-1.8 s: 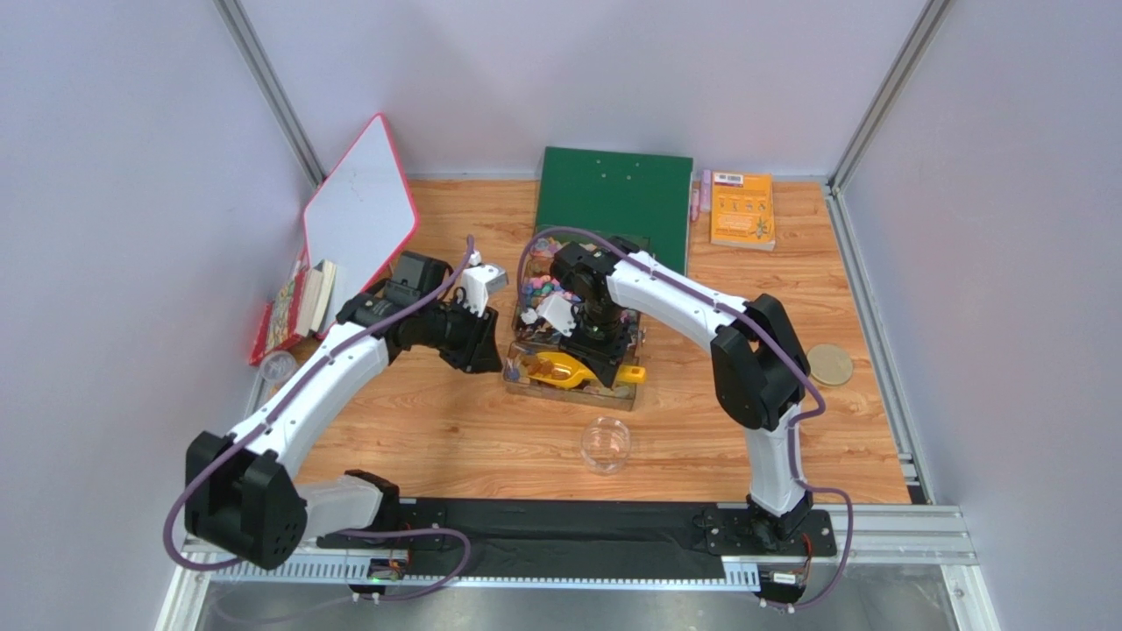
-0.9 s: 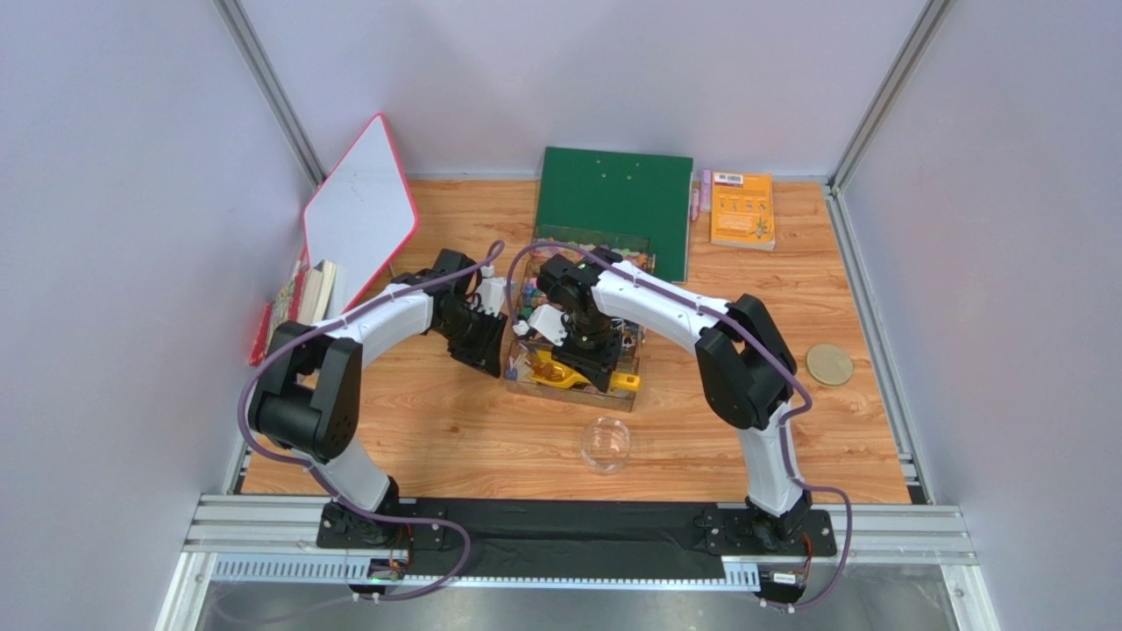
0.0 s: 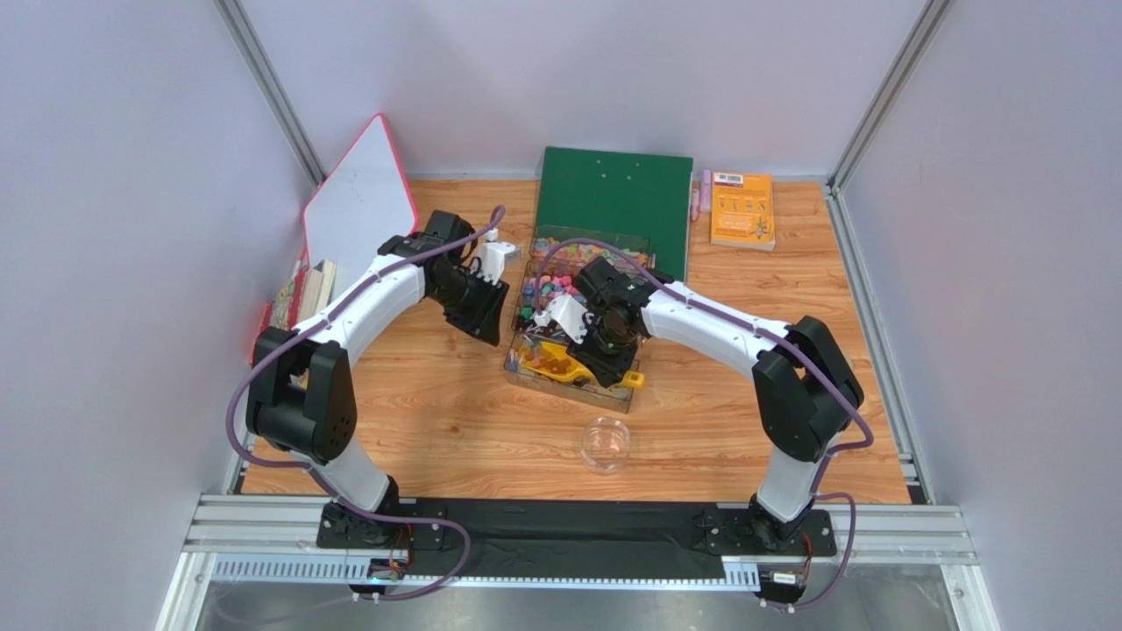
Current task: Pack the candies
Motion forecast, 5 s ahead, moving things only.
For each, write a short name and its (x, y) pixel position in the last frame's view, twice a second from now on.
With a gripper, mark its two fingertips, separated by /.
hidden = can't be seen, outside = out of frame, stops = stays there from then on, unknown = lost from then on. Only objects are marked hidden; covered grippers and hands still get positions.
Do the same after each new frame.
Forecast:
yellow plastic scoop: (575, 366) (578, 363) (589, 349) (631, 384) (667, 419) (658, 418) (652, 421) (649, 404) (646, 336) (630, 292) (603, 293)
robot's left gripper: (488, 337)/(498, 343) (484, 334)/(496, 341) (477, 326)/(489, 335) (465, 317)/(480, 328) (450, 325)/(485, 342) (436, 325)/(478, 339) (433, 321)/(475, 336) (435, 318)/(477, 332) (445, 316)/(480, 328) (506, 313)/(506, 313) (565, 276)/(565, 276)
robot's right gripper: (607, 381)/(610, 373) (614, 380)/(618, 371) (622, 386)/(626, 377) (676, 399)/(677, 387) (722, 419)/(720, 407) (715, 408)/(712, 396) (709, 405)/(705, 393) (706, 402)/(702, 390) (702, 356)/(701, 343) (687, 301)/(688, 290) (650, 302)/(651, 291)

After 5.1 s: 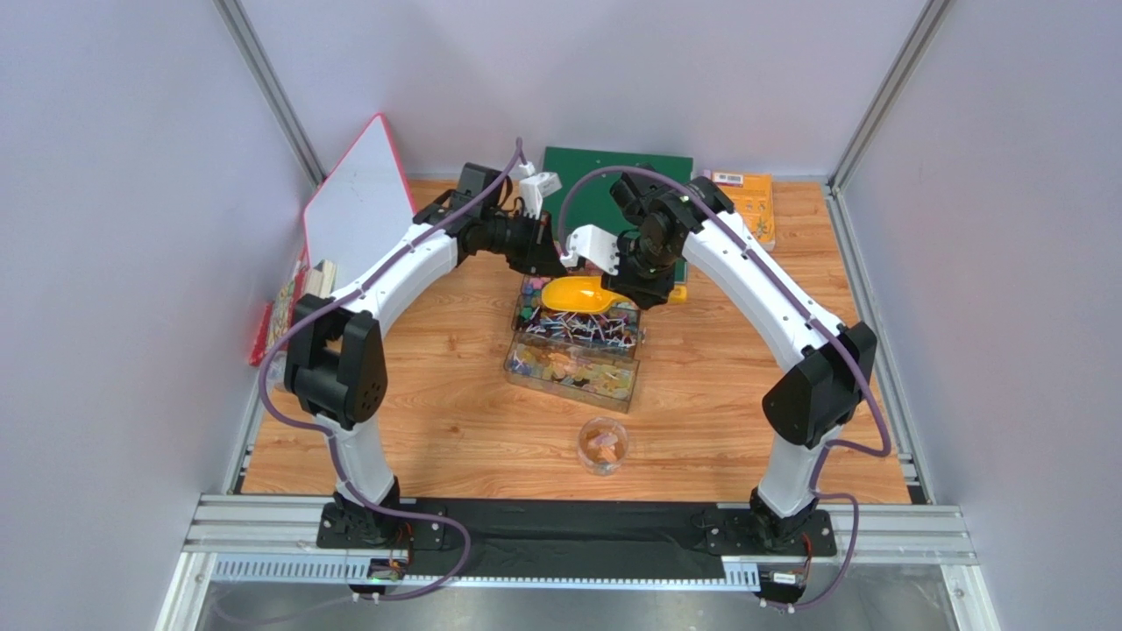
yellow plastic scoop: (598, 294) (599, 291) (606, 280) (620, 293) (638, 317) (637, 303) (644, 316) (652, 320) (657, 319) (642, 324) (621, 327)
robot's left gripper: (569, 276)/(569, 276) (572, 274)/(572, 274) (570, 289)/(570, 289) (564, 282)/(564, 282) (509, 311)/(509, 311) (509, 323)/(509, 323) (515, 334)/(515, 334) (534, 346)/(534, 346) (525, 342)/(525, 342) (515, 337)/(515, 337) (509, 337)/(509, 337)
robot's right gripper: (646, 303)/(648, 292) (644, 305)/(646, 295) (636, 289)/(638, 279) (651, 303)/(654, 292) (663, 317)/(667, 308) (670, 306)/(672, 296) (680, 317)/(682, 307) (686, 321)/(688, 311) (693, 315)/(694, 304) (677, 318)/(676, 308) (658, 329)/(658, 319)

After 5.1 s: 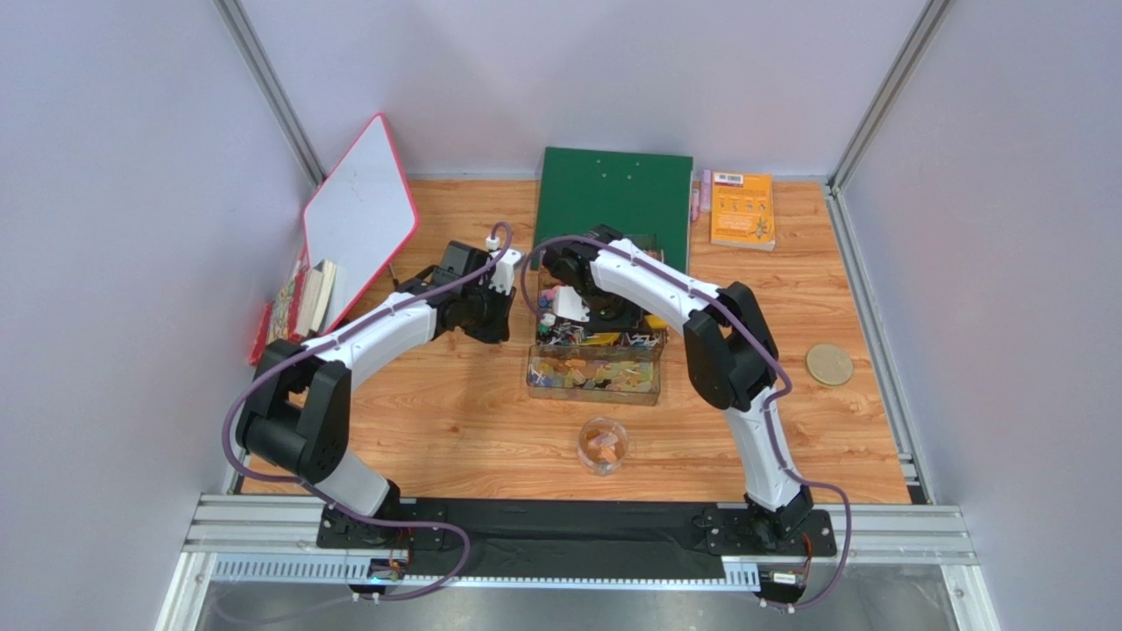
yellow plastic scoop: (617, 328) (599, 326) (593, 328) (592, 328) (591, 327) (589, 327) (591, 330) (603, 329) (609, 331) (638, 361) (660, 413)
robot's left gripper: (508, 337)/(508, 337) (496, 333)/(496, 333) (496, 330)/(496, 330) (498, 324)/(498, 324) (492, 326)/(492, 326) (486, 302)/(486, 302) (486, 307)/(486, 307) (491, 298)/(491, 298) (491, 287)/(491, 287) (468, 285)/(503, 308) (456, 312)/(492, 336)
robot's right gripper: (651, 328)/(651, 319) (629, 331)/(629, 321) (625, 336)/(627, 327) (625, 337)/(626, 329) (622, 341)/(624, 332) (620, 340)/(622, 332) (619, 343)/(622, 336) (633, 343)/(636, 335) (637, 347)/(640, 339) (681, 374)/(682, 363) (711, 412)/(709, 400)

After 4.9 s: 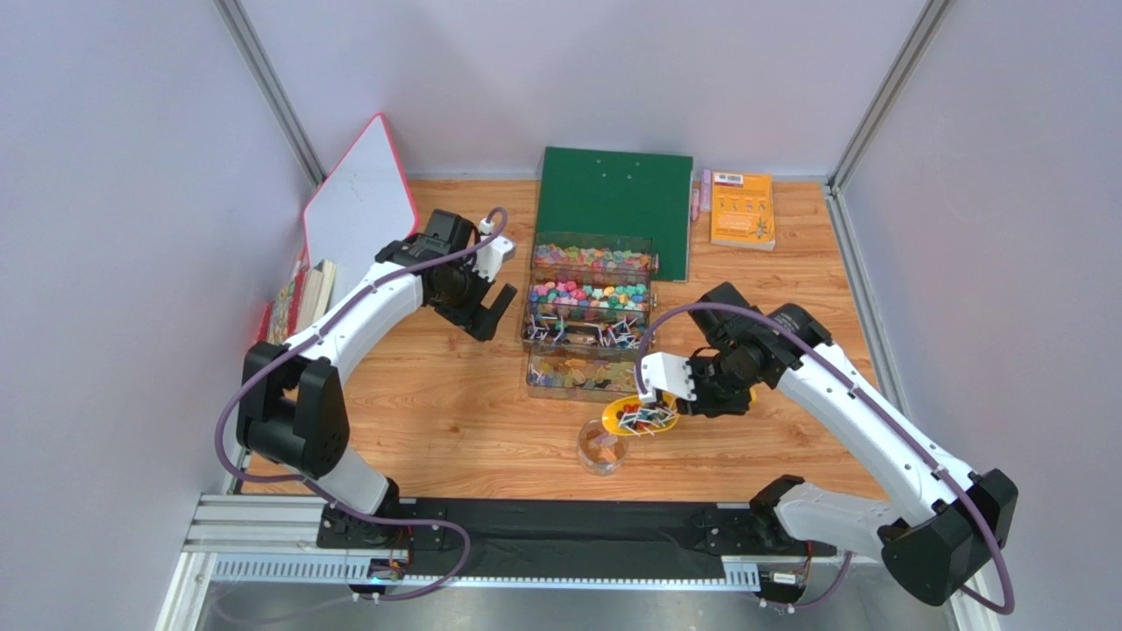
yellow plastic scoop: (661, 412) (654, 419) (649, 418) (652, 400) (651, 294) (655, 273) (668, 280) (670, 286) (659, 291) (633, 294) (619, 294)
clear compartment candy box: (591, 321) (591, 321) (591, 321) (591, 321) (591, 321) (592, 321) (604, 323) (622, 323) (622, 323) (616, 323) (610, 323)
robot's left gripper: (456, 312)/(492, 337) (449, 304)/(487, 330) (428, 288)/(469, 314) (431, 289)/(473, 314) (512, 277)/(512, 277) (526, 286)/(526, 286) (547, 310)/(547, 310) (556, 321)/(556, 321) (525, 299)/(525, 299) (516, 317)/(516, 317) (514, 318)/(514, 318)
robot's right gripper: (711, 412)/(709, 400) (710, 407)/(707, 395) (697, 400)/(694, 388) (705, 395)/(702, 382) (697, 287)/(698, 276) (699, 267)/(699, 256) (715, 262)/(712, 252) (714, 264)/(711, 255) (699, 275)/(696, 266) (668, 280)/(665, 270) (660, 297)/(658, 287)

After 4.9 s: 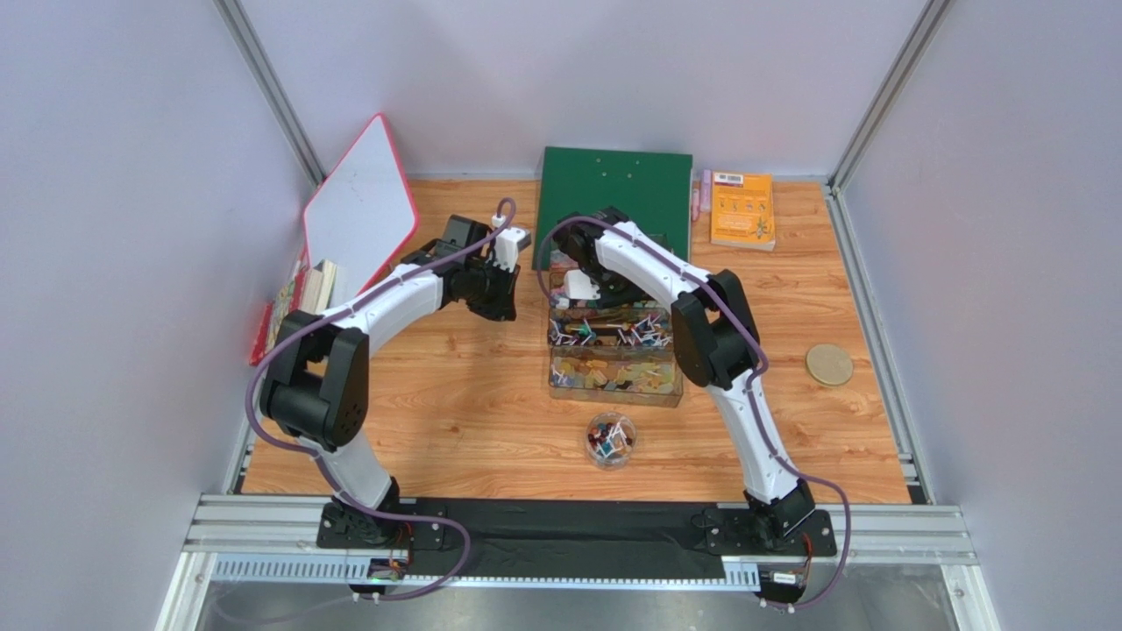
yellow plastic scoop: (621, 294) (614, 294) (612, 299) (612, 303) (617, 303) (613, 310) (630, 313) (658, 364) (667, 411) (663, 421) (656, 421)
robot's left gripper: (515, 317)/(515, 317) (511, 312)/(511, 312) (507, 309)/(507, 309) (507, 300)/(507, 300) (499, 294)/(499, 294) (493, 289)/(493, 289) (479, 262)/(498, 274) (453, 278)/(491, 304) stops
robot's right gripper: (660, 295)/(659, 286) (657, 298)/(655, 289) (648, 302)/(647, 294) (635, 308)/(634, 302) (641, 310)/(640, 302) (635, 316)/(634, 309) (653, 312)/(653, 304) (702, 369)/(700, 358) (705, 412)/(701, 401) (703, 406)/(699, 396) (696, 402)/(691, 391)

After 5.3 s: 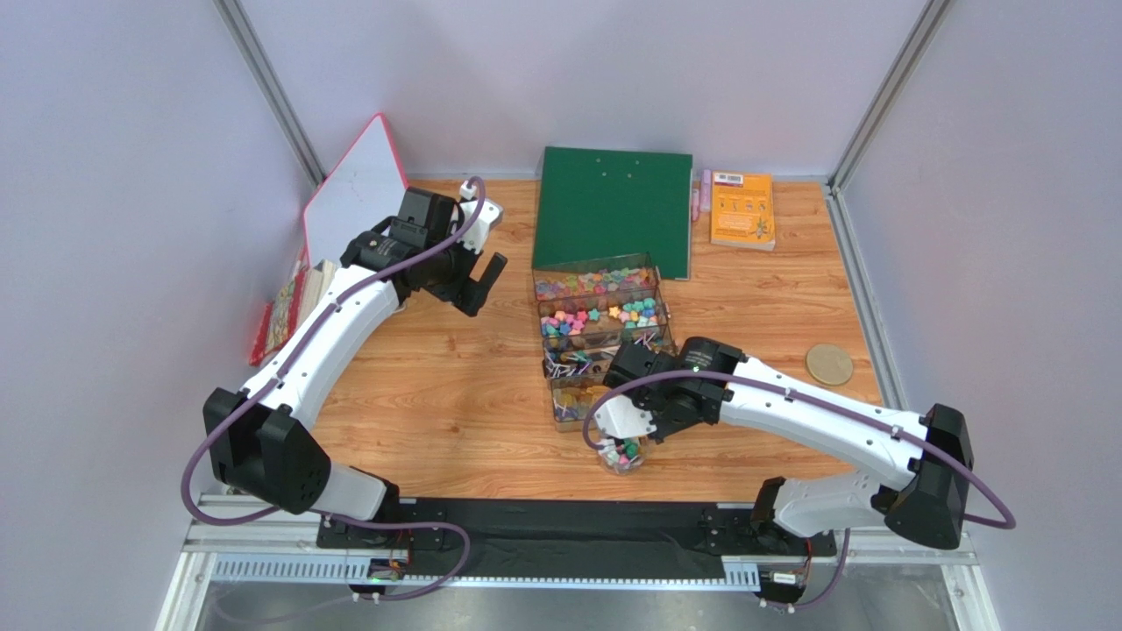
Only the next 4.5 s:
yellow plastic scoop: (652, 421) (661, 326) (656, 266) (648, 261) (639, 267) (623, 273) (609, 278) stops
robot's left gripper: (443, 276)/(484, 302) (471, 281)/(504, 301) (508, 300)/(509, 300) (521, 301)/(522, 302) (533, 300)/(533, 300) (538, 306)/(538, 306) (533, 305)/(535, 306) (516, 304)/(531, 310) (511, 291)/(526, 297) (506, 295)/(523, 302)
robot's right gripper: (698, 399)/(693, 389) (709, 320)/(708, 309) (685, 236)/(684, 226) (682, 241)/(679, 232) (670, 252)/(666, 244) (647, 266)/(644, 258) (640, 274)/(638, 266) (635, 276)/(633, 268) (633, 283)/(632, 275) (630, 285)/(630, 277)

